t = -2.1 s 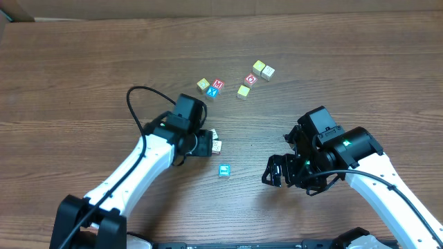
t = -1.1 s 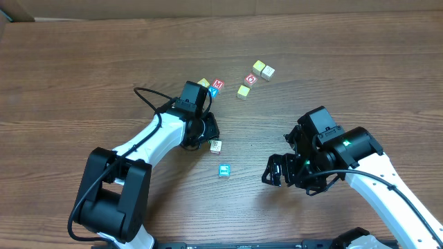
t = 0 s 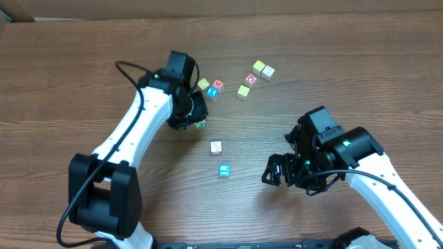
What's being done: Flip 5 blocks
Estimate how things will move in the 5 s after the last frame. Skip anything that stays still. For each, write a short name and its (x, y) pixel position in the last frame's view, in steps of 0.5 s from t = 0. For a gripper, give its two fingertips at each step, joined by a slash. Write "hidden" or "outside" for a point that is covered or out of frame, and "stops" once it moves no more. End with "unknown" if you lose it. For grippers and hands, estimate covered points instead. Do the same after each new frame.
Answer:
white block with green side: (200, 122) hidden hidden hidden hidden hidden hidden hidden (215, 169) stops
robot's left gripper: (198, 119)/(200, 118) (189, 147)/(191, 146) (203, 173)/(205, 173) (210, 167)/(212, 167) (214, 167)/(216, 166) (208, 168)/(222, 168) (207, 166)/(219, 165) (192, 147)/(213, 149) (205, 147)/(222, 149) (213, 147)/(221, 147) (216, 151)/(223, 151)

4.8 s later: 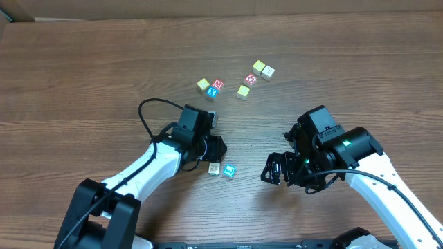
robot's left gripper: (214, 148)/(225, 149) (218, 148)/(222, 148) (193, 147)/(197, 148) (201, 168)/(205, 168) (202, 168)/(207, 168) (198, 168)/(210, 169) (193, 156)/(204, 156) (183, 170)/(185, 169) (188, 175)/(190, 175) stops
robot's right gripper: (263, 179)/(294, 182) (264, 181)/(295, 184) (264, 181)/(295, 184) (264, 181)/(295, 184) (264, 181)/(295, 184) (264, 181)/(295, 184) (264, 181)/(295, 184) (278, 176)/(278, 176) (273, 179)/(273, 179) (248, 182)/(248, 182) (240, 172)/(240, 172)

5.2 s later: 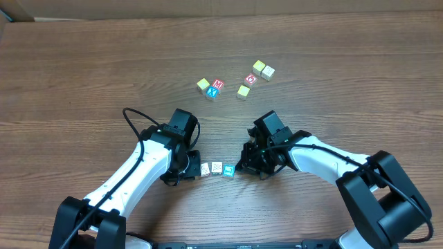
robot's left gripper: (188, 176)/(192, 175) (187, 176)/(193, 176) (193, 175)/(194, 175) (198, 171)/(198, 171) (199, 168)/(199, 168) stops
robot's right gripper: (237, 169)/(237, 169) (236, 167)/(236, 167) (237, 169)/(237, 169) (237, 170)/(237, 170) (237, 170)/(237, 170) (237, 170)/(237, 170) (256, 175)/(256, 175) (239, 196)/(239, 196) (234, 187)/(234, 187) (233, 183)/(233, 183) (232, 181)/(232, 181)

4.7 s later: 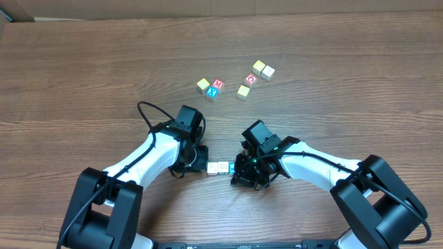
robot's left gripper: (197, 167)/(201, 167) (197, 167)/(201, 167) (197, 167)/(201, 167) (197, 167)/(201, 167) (197, 167)/(201, 167) (198, 167)/(201, 167) (199, 168)/(202, 168) (200, 168)/(203, 168) (201, 168)/(202, 169) (202, 168)/(202, 168) (207, 168)/(207, 168)
robot's right gripper: (233, 183)/(233, 183) (232, 181)/(232, 181) (233, 180)/(233, 180) (232, 180)/(232, 180) (225, 193)/(225, 193) (250, 179)/(250, 179) (250, 170)/(250, 170) (245, 166)/(245, 166) stops

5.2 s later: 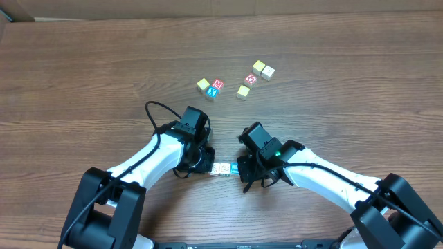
blue letter block: (235, 169) (235, 169) (235, 169) (235, 170) (234, 173) (234, 176) (234, 178) (234, 179) (233, 180) stops
robot's right gripper: (244, 170)/(244, 170) (244, 169)/(244, 169) (244, 171)/(244, 171) (243, 172)/(243, 172) (242, 176)/(243, 176) (243, 180)/(243, 180) (242, 182)/(242, 182) (240, 184)/(240, 184) (239, 185)/(239, 185) (239, 186)/(239, 186) (236, 189)/(236, 189)

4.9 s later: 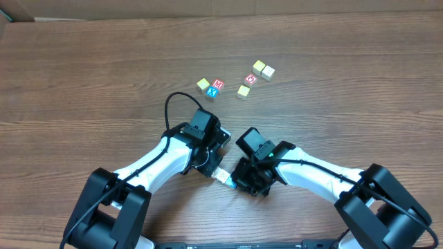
blue letter block: (232, 182) (230, 183) (228, 184) (226, 185) (223, 185) (222, 184) (220, 185) (213, 186) (210, 187) stops
white block with green side: (224, 177) (222, 177) (221, 176) (221, 175) (219, 176) (219, 175) (218, 175) (215, 175) stops
robot's left gripper: (212, 163)/(212, 163) (212, 163)/(212, 163) (216, 159)/(216, 159) (218, 157)/(218, 157) (219, 155)/(219, 155) (220, 154)/(220, 154) (220, 154)/(220, 154) (220, 153)/(220, 153) (221, 154)/(221, 154) (221, 152)/(221, 152) (213, 146)/(213, 146)
robot's right gripper: (238, 187)/(238, 187) (235, 190)/(235, 190) (235, 190)/(235, 190) (232, 192)/(232, 192) (227, 192)/(228, 192) (227, 192)/(227, 192) (227, 192)/(227, 192) (227, 191)/(227, 191) (227, 186)/(227, 186) stops

